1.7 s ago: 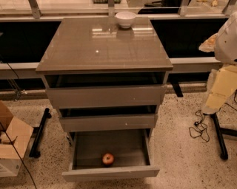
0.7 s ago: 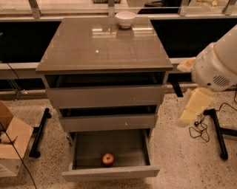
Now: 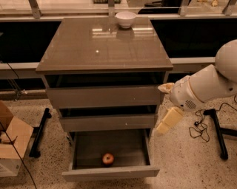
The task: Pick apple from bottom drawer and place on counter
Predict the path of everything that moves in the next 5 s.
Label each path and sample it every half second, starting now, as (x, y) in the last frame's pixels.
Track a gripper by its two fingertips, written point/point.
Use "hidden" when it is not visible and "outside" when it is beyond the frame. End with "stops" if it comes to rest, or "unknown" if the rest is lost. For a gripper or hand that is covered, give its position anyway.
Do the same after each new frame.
robot gripper: (157, 134)/(158, 87) (153, 134)/(158, 89) (142, 137)/(151, 95) (128, 141)/(140, 103) (120, 145)/(134, 112) (115, 151)/(130, 121) (110, 155)/(125, 124) (104, 161)/(121, 131) (102, 163)/(120, 137) (102, 161)/(121, 138) (101, 160)/(122, 139)

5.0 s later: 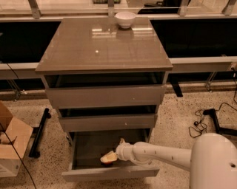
red apple: (108, 159) (108, 159) (108, 159) (108, 159) (109, 159) (110, 158) (111, 154) (114, 149) (119, 145) (123, 137) (126, 122)
robot gripper: (101, 160)/(122, 139) (100, 161)/(120, 141) (99, 162)/(119, 143) (99, 162)/(117, 146) (101, 162)/(114, 150) (103, 160)/(112, 152) (104, 156)/(114, 147) (107, 153)/(116, 141) (111, 152)/(118, 137) (115, 146)/(119, 128) (117, 133)/(120, 110)

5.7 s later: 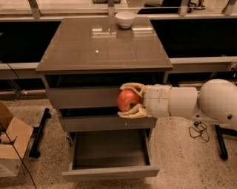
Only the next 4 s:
red apple: (129, 101) (126, 88) (120, 68) (114, 49) (109, 42) (108, 37) (114, 41) stops
robot gripper: (119, 114)/(121, 87) (117, 101)/(119, 76) (113, 81)/(113, 56) (108, 62)/(106, 38) (104, 54)/(103, 32) (102, 48)/(103, 28) (107, 49)/(111, 33) (106, 52)/(114, 33) (106, 54)/(116, 33)

